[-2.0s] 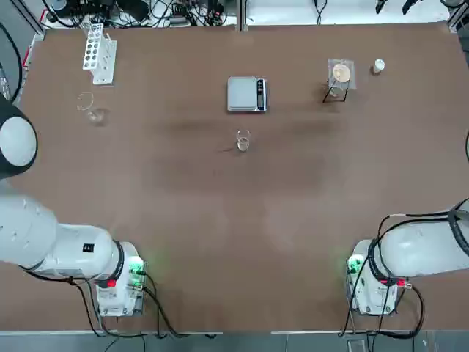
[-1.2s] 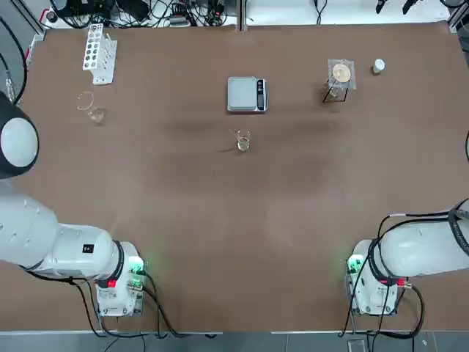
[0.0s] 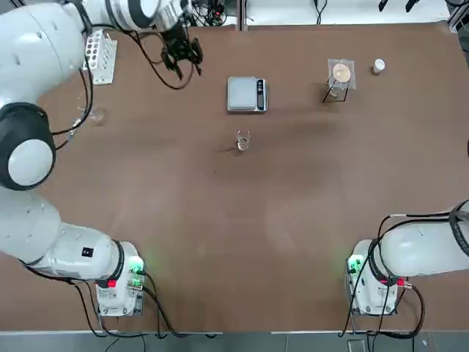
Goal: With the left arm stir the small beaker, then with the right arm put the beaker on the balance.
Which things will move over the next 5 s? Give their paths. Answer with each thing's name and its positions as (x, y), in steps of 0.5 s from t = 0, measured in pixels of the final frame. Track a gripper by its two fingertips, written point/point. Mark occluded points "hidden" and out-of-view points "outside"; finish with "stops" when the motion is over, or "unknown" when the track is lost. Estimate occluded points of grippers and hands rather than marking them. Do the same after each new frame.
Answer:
left gripper: (181, 77)/(201, 73) (216, 107)/(232, 101) (218, 124)/(232, 120) (224, 131)/(237, 128) (227, 133)/(238, 130) (230, 134)/(238, 132) (231, 134)/(237, 132) (231, 133)/(236, 131) (232, 131)/(236, 130) stops

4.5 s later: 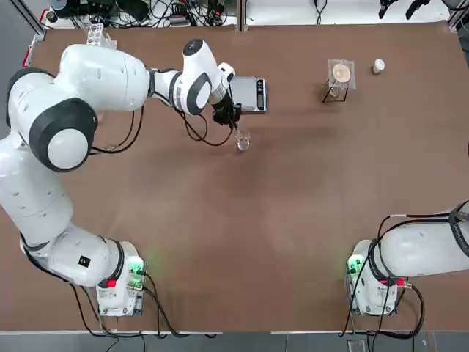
left gripper: (233, 129)/(237, 128) (233, 128)/(236, 128) (233, 128)/(236, 127) (234, 127)/(237, 126) (235, 126)/(238, 125) (237, 123)/(240, 122) (238, 120)/(241, 120) (237, 123)/(240, 122) stops

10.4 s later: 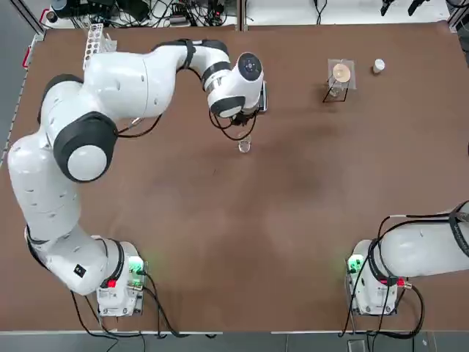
glass stirring rod: (244, 135) (244, 136) (244, 136) (244, 135) (243, 136) (243, 135) (242, 129) (242, 123) (227, 100) (184, 76) (115, 62)
left gripper: (242, 126)/(245, 125) (241, 127)/(244, 126) (241, 127)/(244, 126) (241, 126)/(244, 125) (241, 128)/(244, 128) (241, 126)/(244, 126) (240, 120)/(243, 119) (240, 115)/(243, 114) (225, 92)/(229, 91) (181, 67)/(185, 66) (110, 52)/(114, 50)
right gripper: (383, 15)/(410, 15) (383, 15)/(410, 15) (383, 15)/(410, 15) (382, 15)/(409, 15) (382, 16)/(409, 15) (382, 16)/(409, 15) (381, 16)/(408, 15) (379, 16)/(406, 15) (378, 17)/(405, 14) (372, 19)/(397, 13) (363, 17)/(380, 7)

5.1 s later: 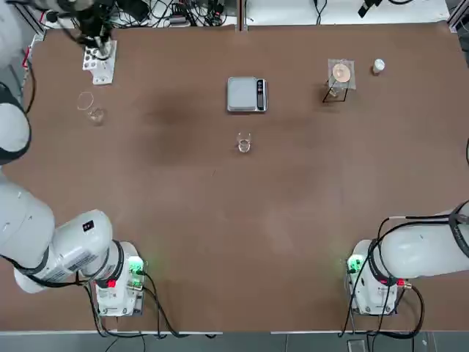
glass stirring rod: (100, 60) (71, 80) (63, 81) (67, 82) (74, 90) (82, 97) (85, 99) (88, 100) stops
left gripper: (95, 49)/(99, 48) (62, 70)/(64, 68) (53, 73)/(56, 71) (57, 73)/(60, 72) (65, 82)/(68, 81) (72, 88)/(75, 86) (76, 89)/(79, 88) (79, 91)/(82, 89) (73, 89)/(81, 85) (52, 67)/(68, 60) (40, 35)/(65, 27)
right gripper: (361, 17)/(376, 5) (333, 25)/(341, 16) (308, 40)/(315, 34) (292, 67)/(299, 51) (281, 86)/(286, 65) (279, 100)/(283, 78) (275, 117)/(279, 95) (271, 133)/(275, 111) (269, 143)/(273, 121) (261, 147)/(264, 125) (256, 154)/(259, 132)

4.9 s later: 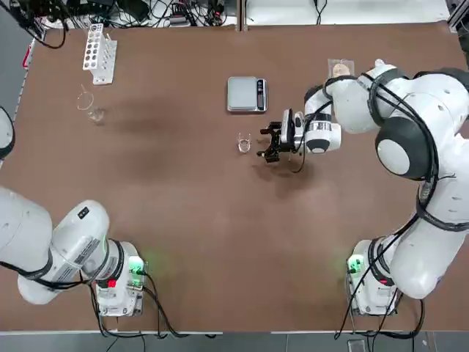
small glass beaker: (244, 142) (244, 142) (244, 142) (244, 142) (244, 142) (244, 141) (243, 140) (242, 128) (241, 113) (247, 91) (250, 83)
left gripper: (40, 37)/(66, 29) (40, 31)/(63, 17) outside outside outside outside outside outside outside outside outside
right gripper: (257, 153)/(260, 131) (252, 158)/(256, 136) (250, 156)/(253, 134) (248, 154)/(252, 132) (246, 153)/(250, 132) (244, 149)/(247, 132) (242, 146)/(245, 132) (241, 133)/(244, 120) (239, 118)/(243, 105) (244, 99)/(249, 86) (246, 91)/(252, 79)

